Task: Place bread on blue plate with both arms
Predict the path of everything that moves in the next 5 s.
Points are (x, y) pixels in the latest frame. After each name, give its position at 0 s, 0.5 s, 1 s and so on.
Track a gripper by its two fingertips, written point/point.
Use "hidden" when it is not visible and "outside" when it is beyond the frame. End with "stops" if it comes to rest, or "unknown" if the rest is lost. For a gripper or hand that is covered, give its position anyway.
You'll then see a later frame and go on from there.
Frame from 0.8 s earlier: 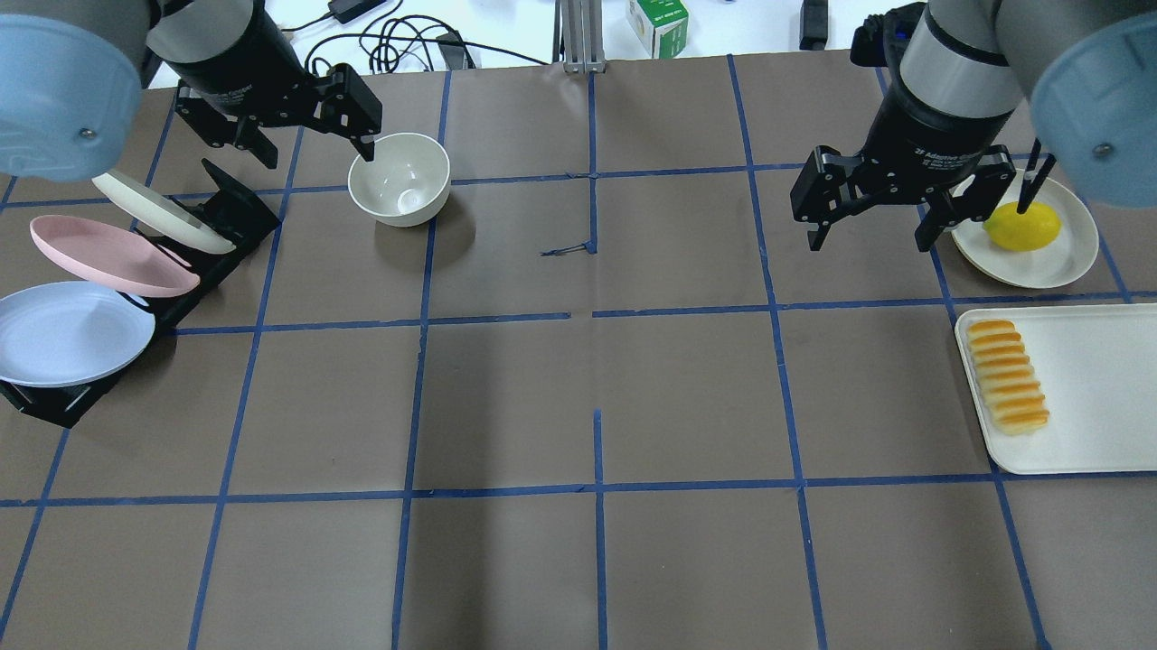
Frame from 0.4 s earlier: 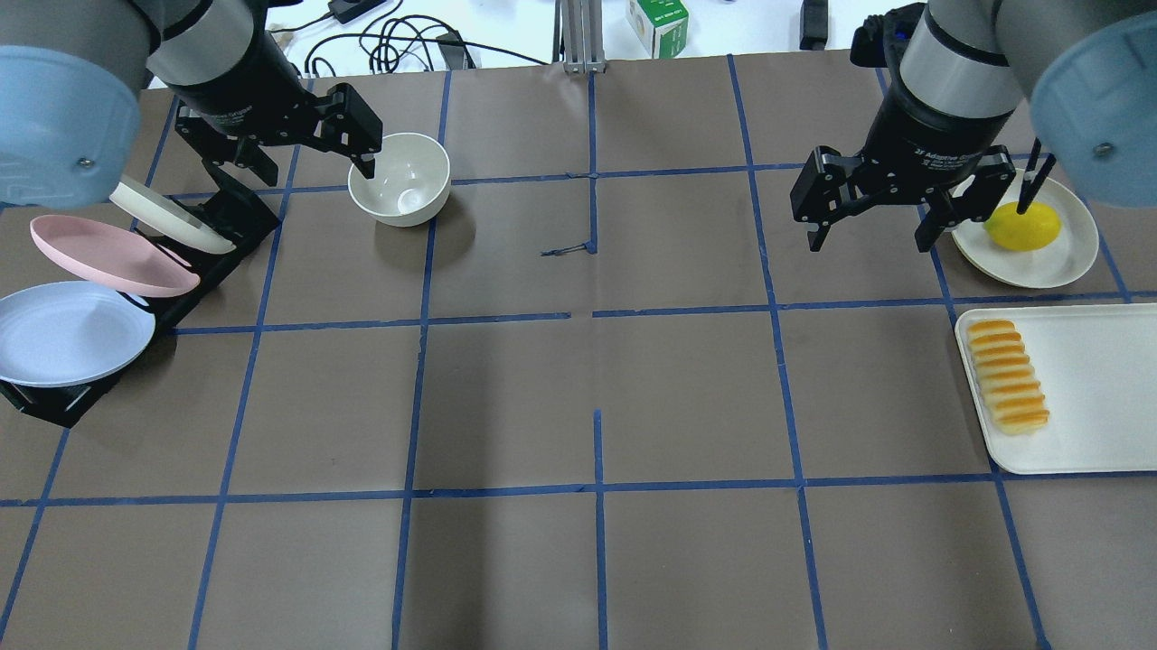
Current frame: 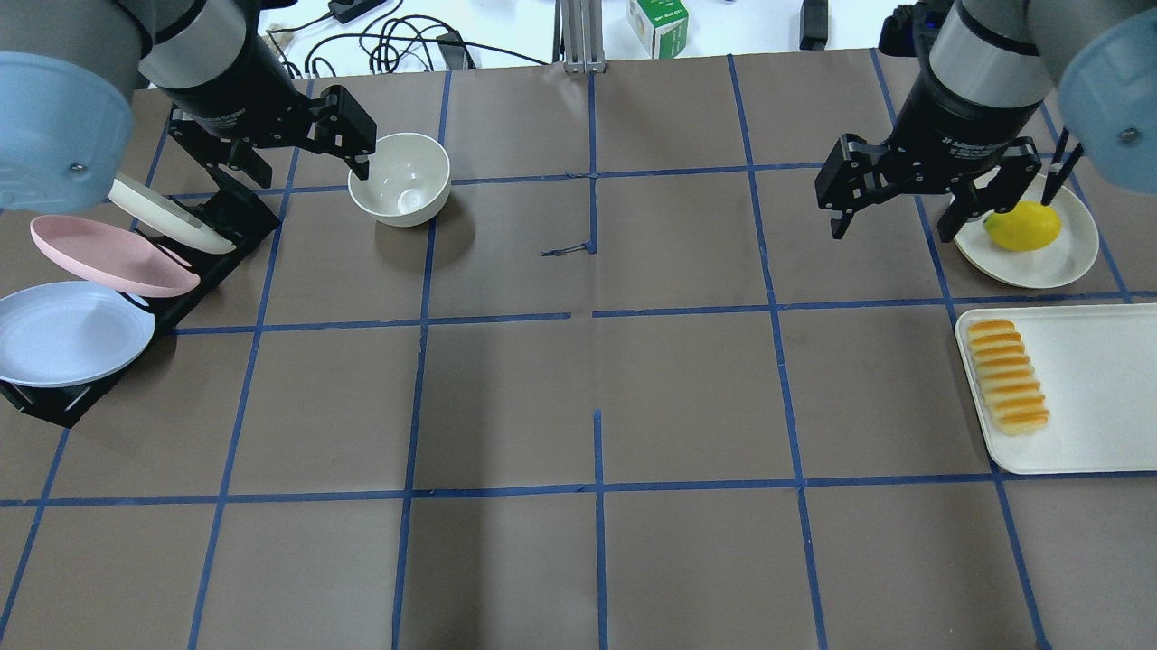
blue plate: (69, 334) (69, 334) (69, 334) (69, 334) (69, 334) (69, 334) (71, 334) (71, 332) (61, 332) (38, 344) (48, 376)
ridged golden bread: (1007, 376) (1007, 376) (1007, 376) (1007, 376) (1007, 376) (1007, 376) (1007, 376) (1010, 376) (1018, 371) (1038, 343) (1039, 288)
robot's left gripper: (272, 181)/(360, 174) (56, 189)/(158, 173) outside outside outside/(21, 305) outside/(1, 334) outside outside outside outside outside
robot's right gripper: (839, 232)/(937, 236) (946, 229)/(1043, 243) (1031, 271)/(1121, 280) (1002, 321)/(1081, 328) (985, 348)/(1060, 352) (974, 361)/(1046, 365) (976, 365)/(1041, 368) (978, 369)/(1042, 373) (1005, 368)/(1025, 369) (1031, 345)/(1042, 345) (1039, 279)/(1047, 279)

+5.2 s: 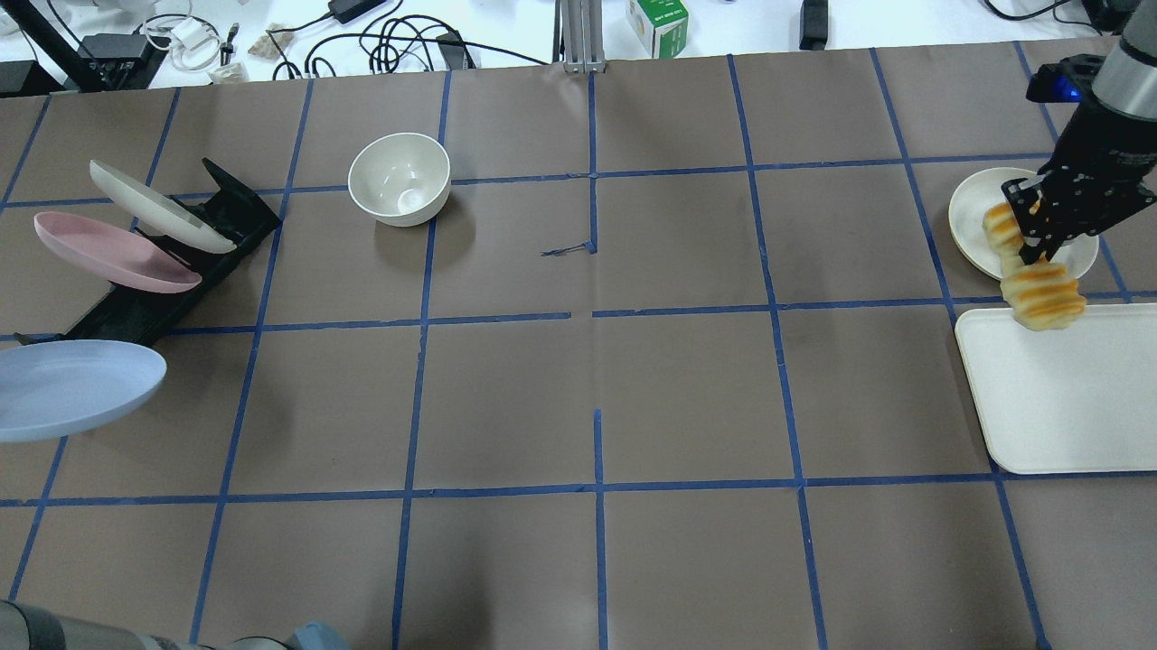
blue plate: (61, 390) (276, 294) (473, 253) (573, 286) (589, 303) stops
ridged golden bread: (1032, 267) (953, 241) (874, 242) (784, 252) (692, 267) (631, 281) (599, 299) (586, 312) stops
robot's left gripper: outside (180, 295)/(180, 295) (399, 246)/(399, 246) (510, 286)/(510, 286) (509, 290)/(527, 288) (400, 229)/(460, 227) (291, 201)/(373, 198) (261, 202)/(352, 201) (261, 202)/(354, 200) (263, 216)/(355, 214) (262, 216)/(354, 214)
robot's right gripper: (1027, 261)/(1035, 261) (951, 233)/(960, 233) (867, 237)/(875, 237) (779, 249)/(787, 249) (686, 260)/(693, 259) (628, 267)/(635, 268) (579, 288)/(585, 288) (570, 306)/(601, 309) (577, 272)/(646, 278) (679, 218)/(762, 222) (760, 211)/(853, 217)

